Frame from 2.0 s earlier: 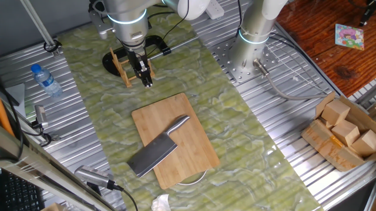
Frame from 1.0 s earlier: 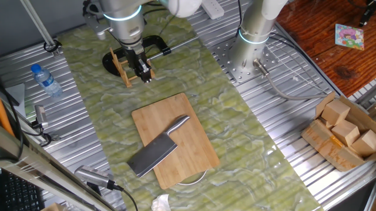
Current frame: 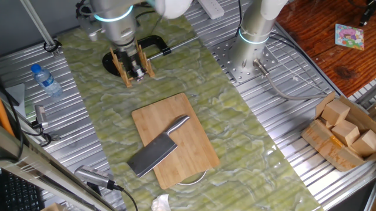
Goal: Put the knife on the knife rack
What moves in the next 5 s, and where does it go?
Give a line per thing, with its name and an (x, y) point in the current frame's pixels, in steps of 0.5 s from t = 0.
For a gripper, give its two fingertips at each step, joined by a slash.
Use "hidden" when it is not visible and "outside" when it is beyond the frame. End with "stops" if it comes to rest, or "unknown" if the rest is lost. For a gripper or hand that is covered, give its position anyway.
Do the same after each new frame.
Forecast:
robot gripper: (140, 81)/(140, 80) (130, 98)/(129, 97) (138, 113)/(137, 111) (139, 116)/(137, 114) (138, 116)/(136, 114) (137, 119)/(135, 117) (135, 122)/(134, 121) (134, 126)/(133, 125) (131, 130)/(130, 128) (131, 135)/(130, 133) (133, 141)/(132, 139)

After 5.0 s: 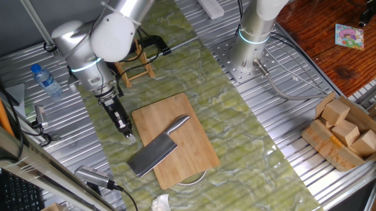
robot gripper: (133, 141)/(132, 139) (134, 147)/(133, 145) (135, 150)/(134, 148) (136, 152)/(135, 149) (136, 154)/(136, 151) (137, 155)/(138, 152) (138, 156)/(139, 152) stops

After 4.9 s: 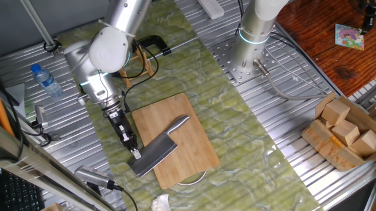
steel cleaver knife: (157, 149) (157, 149) (157, 150) (158, 151) (158, 152) (158, 152) (158, 151) (158, 151) (158, 148) (158, 144) (160, 140)
robot gripper: (139, 158)/(139, 155) (139, 158)/(139, 155) (139, 158)/(139, 156) (139, 158)/(138, 156) (138, 156)/(137, 155) (137, 155)/(136, 154) (137, 154)/(136, 153) (137, 153)/(136, 152) (137, 151)/(137, 149) (138, 148)/(137, 147) (140, 145)/(139, 144)

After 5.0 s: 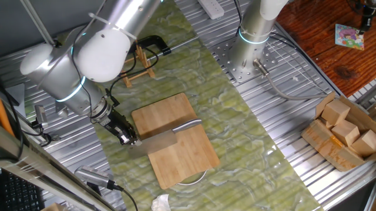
steel cleaver knife: (160, 140) (159, 141) (159, 141) (158, 142) (157, 142) (157, 142) (157, 142) (157, 143) (156, 143) (154, 149) (154, 149)

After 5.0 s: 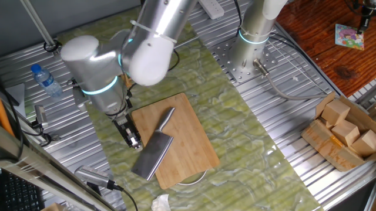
robot gripper: (139, 149)/(139, 148) (139, 151)/(139, 149) (140, 152)/(140, 150) (141, 153)/(141, 151) (142, 155)/(143, 152) (143, 156)/(144, 153) (143, 156)/(144, 153) (144, 157)/(145, 154) (145, 158)/(145, 154) stops

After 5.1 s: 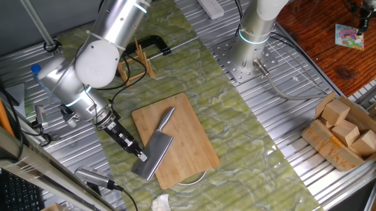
robot gripper: (146, 159)/(146, 157) (145, 159)/(145, 158) (145, 159)/(145, 158) (143, 155)/(143, 154) (141, 152)/(141, 151) (139, 151)/(139, 150) (137, 151)/(137, 149) (135, 151)/(135, 150) stops

